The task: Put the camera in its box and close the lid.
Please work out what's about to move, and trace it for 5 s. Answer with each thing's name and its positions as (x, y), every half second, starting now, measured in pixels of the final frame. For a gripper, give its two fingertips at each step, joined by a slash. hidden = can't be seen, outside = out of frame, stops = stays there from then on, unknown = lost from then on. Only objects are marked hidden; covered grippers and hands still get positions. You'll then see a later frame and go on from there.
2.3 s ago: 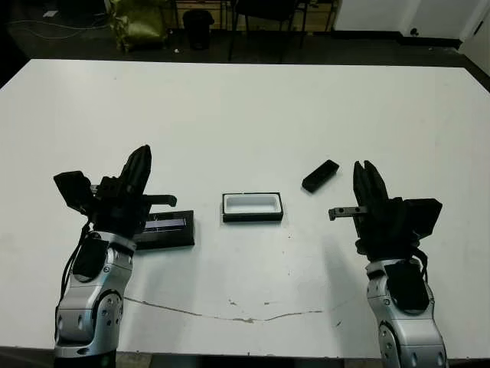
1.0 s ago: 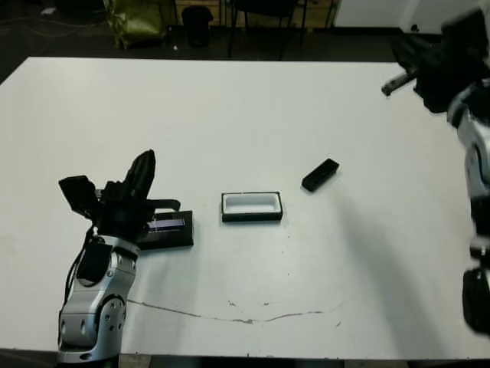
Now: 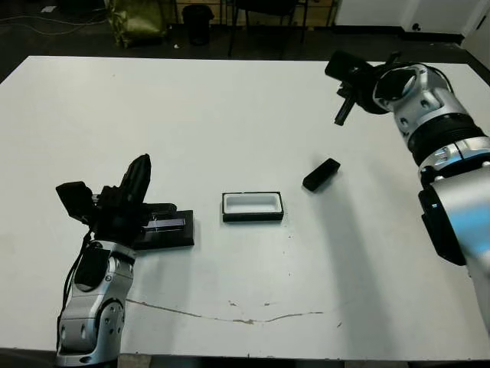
small black camera: (321, 176) (321, 176) (321, 176) (321, 176) (321, 176) (322, 176) (323, 178) (325, 180) (325, 181) (326, 183) (328, 185)
right gripper: (343, 84)/(348, 81) (339, 110)/(345, 106) (331, 126)/(336, 123) (325, 138)/(331, 135) (323, 144)/(329, 141) (322, 156)/(327, 153) (323, 163)/(328, 160) (328, 165)/(333, 162) (330, 168)/(335, 164) (328, 171)/(332, 167) (327, 175)/(331, 170)

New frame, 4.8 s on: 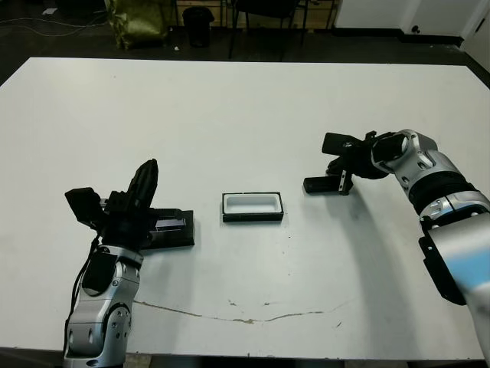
small black camera: (327, 184) (329, 186) (329, 189) (328, 193) (328, 196) stops
right gripper: (326, 174)/(330, 169) (329, 177)/(333, 172) (331, 181)/(335, 177) (333, 186)/(336, 181) (332, 189)/(335, 185) (331, 191)/(334, 186) (366, 153)/(370, 146) (384, 99)/(390, 93) (361, 146)/(368, 139) (341, 181)/(349, 170) (338, 196)/(355, 166)

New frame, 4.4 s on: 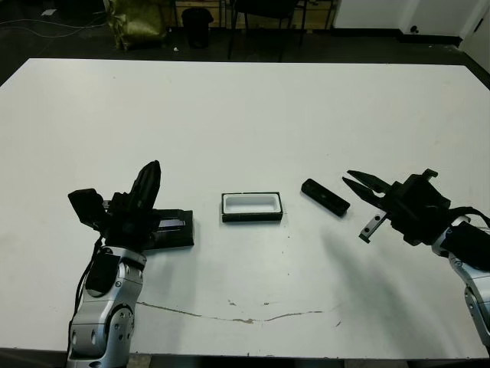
small black camera: (326, 198) (326, 198) (326, 198) (326, 198) (326, 198) (326, 198) (326, 198) (324, 202) (328, 190) (318, 168) (282, 159)
right gripper: (342, 178)/(348, 171) (338, 193)/(354, 167) (335, 209)/(359, 163) (330, 217)/(358, 171) (326, 220)/(355, 179) (319, 217)/(348, 179) (304, 208)/(323, 182) (308, 204)/(318, 189) (312, 192)/(323, 178) (303, 173)/(310, 157) (271, 170)/(272, 150)

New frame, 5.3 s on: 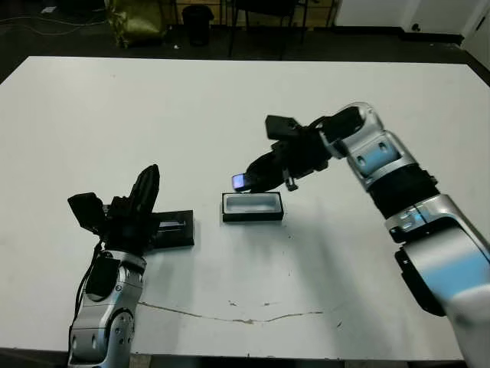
small black camera: (258, 179) (258, 181) (258, 182) (256, 186) (254, 190) (252, 193) (252, 196) (251, 200) stops
right gripper: (250, 191)/(247, 171) (249, 192)/(248, 172) (248, 194)/(248, 173) (246, 198)/(246, 177) (245, 202)/(244, 182) (243, 205)/(242, 185) (244, 207)/(243, 189) (244, 210)/(242, 192) (241, 211)/(238, 192) (240, 211)/(238, 192) (246, 212)/(243, 192)

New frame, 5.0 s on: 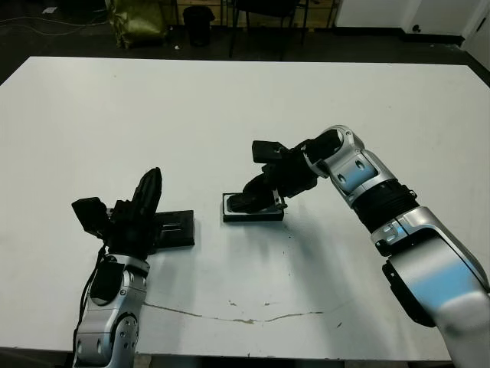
left gripper: (155, 167)/(159, 169) (156, 168)/(160, 169) (157, 168)/(161, 169) (157, 168)/(161, 169) (157, 168)/(161, 170) (158, 169)/(162, 170) (157, 169)/(161, 170) (156, 167)/(159, 169) (154, 166)/(158, 168) (138, 160)/(142, 161) (113, 146)/(117, 148)
right gripper: (246, 212)/(243, 192) (246, 212)/(242, 192) (246, 213)/(242, 190) (249, 215)/(241, 181) (251, 221)/(242, 181) (253, 228)/(242, 181) (260, 146)/(272, 94) (293, 161)/(302, 135) (317, 174)/(324, 170) (311, 180)/(319, 176) (315, 185)/(322, 181)

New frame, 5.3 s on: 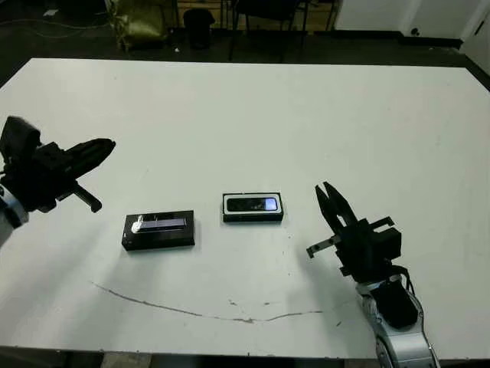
black box lid: (158, 231) (158, 231) (158, 231) (158, 231) (158, 231) (158, 231) (158, 231) (158, 231) (161, 227) (164, 223) (167, 219)
left gripper: (111, 140)/(116, 143) (130, 153)/(131, 176) (149, 167)/(146, 209) (161, 179)/(154, 232) (162, 187)/(152, 240) (163, 194)/(152, 247) (165, 200)/(155, 253) (166, 205)/(157, 257) (160, 207)/(155, 251) (154, 209)/(153, 245) (149, 210)/(151, 241)
right gripper: (316, 186)/(324, 182) (317, 189)/(324, 185) (317, 192)/(325, 189) (317, 195)/(325, 192) (317, 198)/(324, 195) (316, 201)/(324, 197) (316, 202)/(324, 198) (316, 202)/(323, 199) (316, 204)/(323, 200) stops

